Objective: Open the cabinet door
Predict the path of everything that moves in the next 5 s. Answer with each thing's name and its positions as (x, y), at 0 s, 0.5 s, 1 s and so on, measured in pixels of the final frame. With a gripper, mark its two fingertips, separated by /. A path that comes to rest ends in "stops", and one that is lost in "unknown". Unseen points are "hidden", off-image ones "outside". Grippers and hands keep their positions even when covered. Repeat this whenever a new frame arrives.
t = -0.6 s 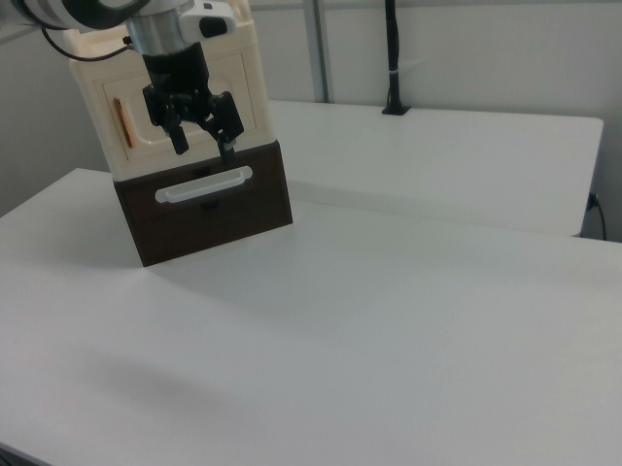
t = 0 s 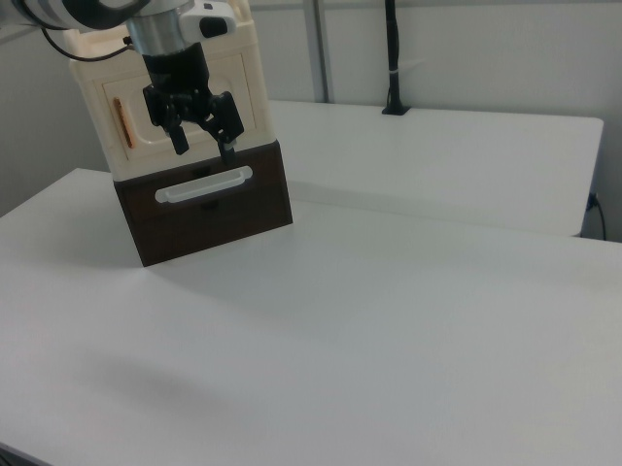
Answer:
gripper: (230, 163)/(186, 153) (230, 163)/(186, 153) (231, 165)/(179, 164) (182, 151)/(141, 156) (136, 127)/(116, 129) (140, 115)/(122, 117) (136, 110)/(118, 113) (129, 104)/(112, 108) (123, 106)/(116, 107) (124, 109)/(117, 110) (130, 120)/(123, 120)

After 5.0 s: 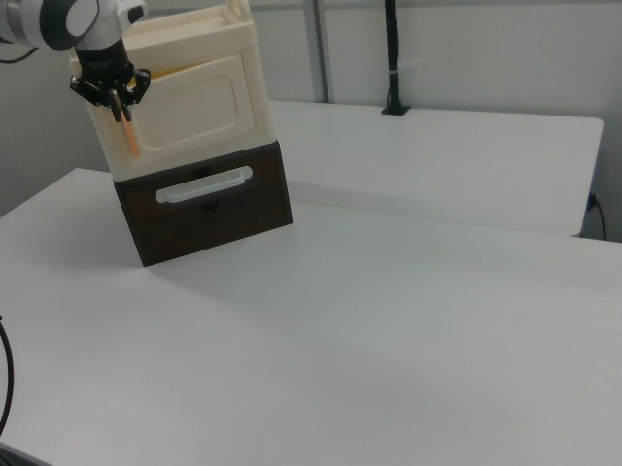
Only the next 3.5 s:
cream cabinet door with copper handle: (185, 111) (204, 116) (223, 121) (239, 119) (254, 117) (262, 116) stops
gripper: (129, 119)/(122, 119) (149, 129)/(142, 129) (229, 152)/(198, 149) (281, 154)/(229, 146) (273, 163)/(219, 152) (228, 164)/(183, 152) (223, 167)/(178, 156) (228, 169)/(181, 159)

